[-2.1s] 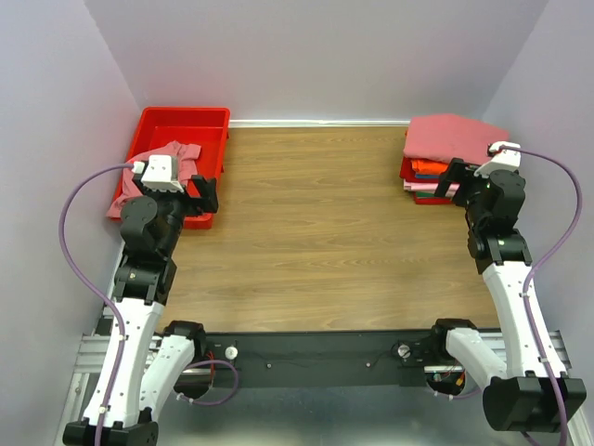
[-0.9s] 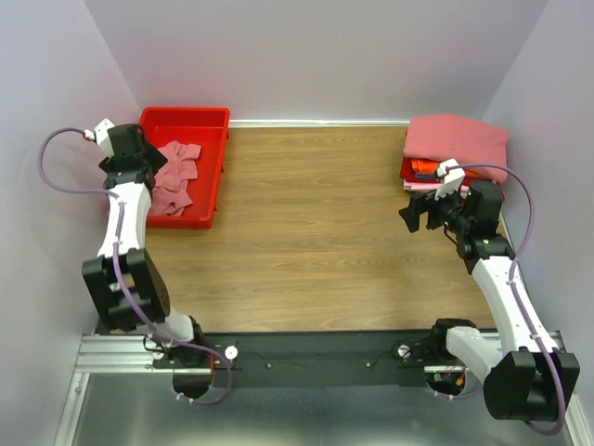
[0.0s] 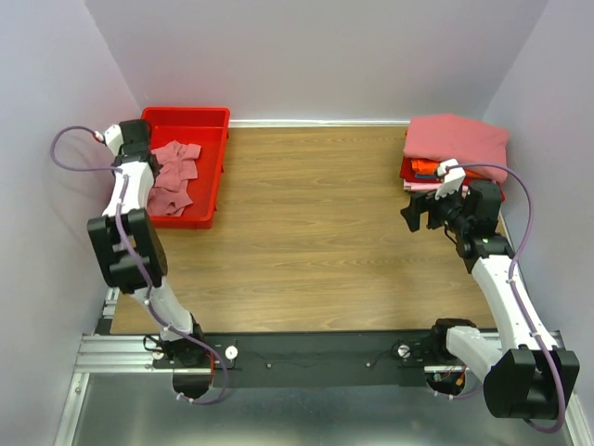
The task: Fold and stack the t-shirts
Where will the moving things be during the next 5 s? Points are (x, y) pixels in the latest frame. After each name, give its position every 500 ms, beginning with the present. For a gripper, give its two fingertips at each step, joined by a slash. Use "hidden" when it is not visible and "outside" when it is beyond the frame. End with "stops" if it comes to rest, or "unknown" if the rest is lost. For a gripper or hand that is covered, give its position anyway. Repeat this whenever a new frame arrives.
pink t-shirt: (160, 180) (160, 180) (160, 180) (160, 180) (161, 177) (195, 142) (248, 149) (296, 203) (303, 220) stops
robot's left gripper: (145, 177)/(145, 177) (117, 123)/(145, 104) (136, 186)/(152, 169) (145, 196)/(145, 196) (128, 144)/(128, 144) (168, 42)/(168, 42) outside (307, 113)/(307, 113) (272, 160)/(296, 164) (263, 225)/(286, 230) (272, 243)/(292, 248)
robot's right gripper: (403, 210)/(430, 199) (404, 210)/(431, 199) (405, 210)/(433, 199) (405, 210)/(433, 199) (406, 209)/(434, 199) (407, 209)/(436, 199) (408, 209)/(437, 199) (410, 209)/(439, 199) (393, 227)/(415, 211) (347, 243)/(354, 224) (318, 254)/(326, 246)

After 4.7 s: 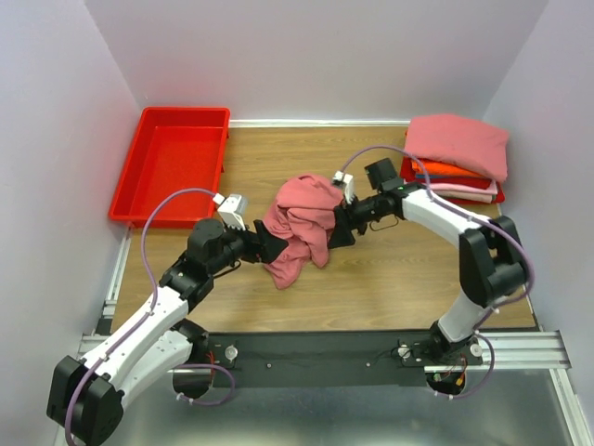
pink t-shirt: (303, 223) (303, 223) (303, 223) (305, 220) (312, 216) (322, 215) (313, 208) (275, 171) (304, 169) (339, 217) (341, 226)
robot's left gripper: (266, 237)/(287, 242) (277, 249)/(296, 254) (282, 267)/(302, 272) (295, 267)/(306, 271) (297, 273)/(297, 273) (301, 259)/(301, 259) (285, 224)/(285, 224) (192, 128)/(192, 128) (327, 162)/(327, 162) (378, 282)/(389, 300) (290, 252)/(311, 252)
robot's right gripper: (327, 246)/(335, 234) (315, 253)/(322, 247) (320, 243)/(320, 243) (330, 223)/(330, 223) (352, 192)/(352, 192) (363, 145)/(363, 145) (347, 128)/(347, 128) (318, 74)/(318, 74) (392, 94)/(392, 94) (399, 178)/(420, 163) (368, 272)/(370, 253)

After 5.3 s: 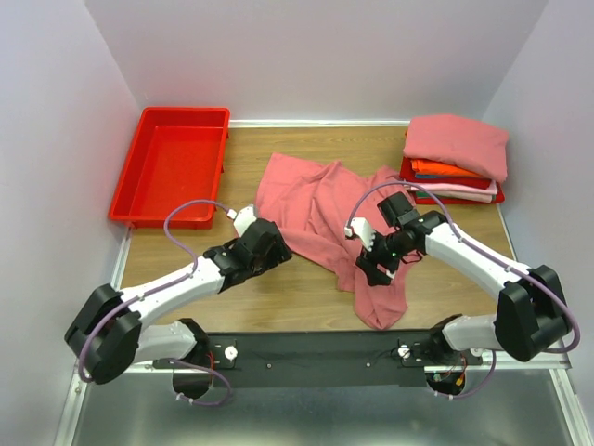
pink t-shirt: (341, 226) (341, 226) (341, 226) (337, 223) (331, 219) (325, 214) (321, 154) (327, 157) (330, 231) (327, 264) (327, 265)
robot's left gripper: (268, 260)/(290, 250) (252, 239)/(272, 225) (258, 225)/(264, 222) (250, 197)/(250, 197) (246, 197)/(246, 197) (246, 202)/(246, 202) (236, 140)/(236, 140) (211, 110)/(211, 110) (256, 270)/(256, 270) (241, 253)/(259, 258) (245, 196)/(260, 198)
robot's right gripper: (369, 284)/(374, 263) (372, 284)/(378, 267) (374, 284)/(379, 271) (370, 260)/(370, 260) (347, 294)/(352, 277) (340, 279)/(340, 279) (375, 119)/(375, 119) (421, 96)/(421, 96) (417, 270)/(420, 260) (402, 258)/(418, 234) (399, 233)/(418, 225)

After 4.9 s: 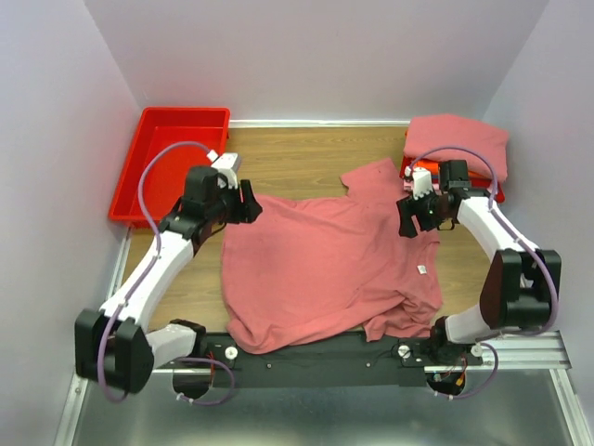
robot's left gripper: (244, 206)/(261, 208) (238, 192)/(252, 194) (237, 198)/(245, 199) (227, 188)/(235, 188) (230, 186)/(241, 187) (227, 195)/(237, 196) (236, 196)/(237, 196) (232, 196)/(237, 197) stops
robot's right gripper: (399, 233)/(418, 223) (395, 234)/(412, 226) (392, 236)/(397, 234) (370, 235)/(374, 233) (382, 239)/(392, 232) (388, 235)/(399, 229) (388, 235)/(398, 228) (385, 215)/(395, 208) (383, 220)/(392, 213) (382, 226)/(391, 219) (382, 226)/(391, 219)

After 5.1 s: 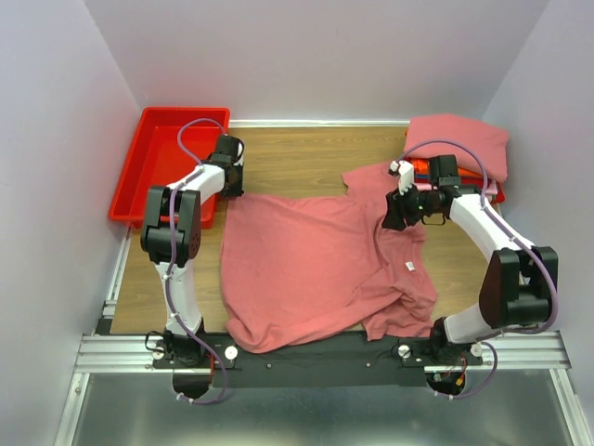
pink t-shirt: (325, 265) (324, 265) (324, 265) (324, 265) (323, 265) (323, 266) (323, 265) (317, 249) (311, 196) (322, 165) (333, 224)
robot's left gripper: (230, 194)/(236, 195) (236, 195)/(236, 195) (230, 198)/(230, 198) (218, 201)/(218, 201) (217, 204)/(217, 204) (218, 203)/(218, 203) (218, 203)/(218, 203) (212, 191)/(212, 191) (167, 134)/(167, 134) (64, 149)/(64, 149) (149, 132)/(149, 132)
robot's right gripper: (382, 225)/(391, 217) (383, 215)/(392, 206) (383, 197)/(392, 189) (368, 175)/(378, 169) (361, 156)/(372, 152) (365, 159)/(375, 156) (367, 157)/(367, 157) (360, 150)/(360, 150) (412, 62)/(412, 62) outside (548, 34)/(548, 34)

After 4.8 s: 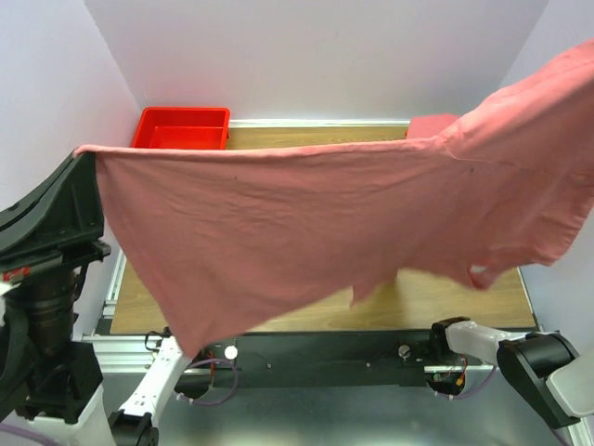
pink t-shirt: (339, 204) (325, 254) (317, 249) (316, 243) (316, 245) (316, 248) (316, 251) (316, 253) (316, 255) stops
robot's left gripper: (85, 142)/(85, 142) (210, 163)/(210, 163) (228, 165)/(228, 165) (230, 160)/(230, 160) (229, 163)/(229, 163) (225, 165)/(225, 165) (224, 167)/(224, 167) (216, 172)/(216, 172) (215, 175)/(215, 175) (219, 183)/(219, 183) (218, 188)/(218, 188)
robot's right gripper: outside (432, 98)/(432, 98) (371, 133)/(371, 133) (376, 127)/(376, 127) (379, 146)/(379, 146) (387, 163)/(387, 163) (397, 172)/(397, 172) (396, 177)/(396, 177) (399, 182)/(399, 182) (400, 185)/(400, 185) (396, 192)/(396, 192)

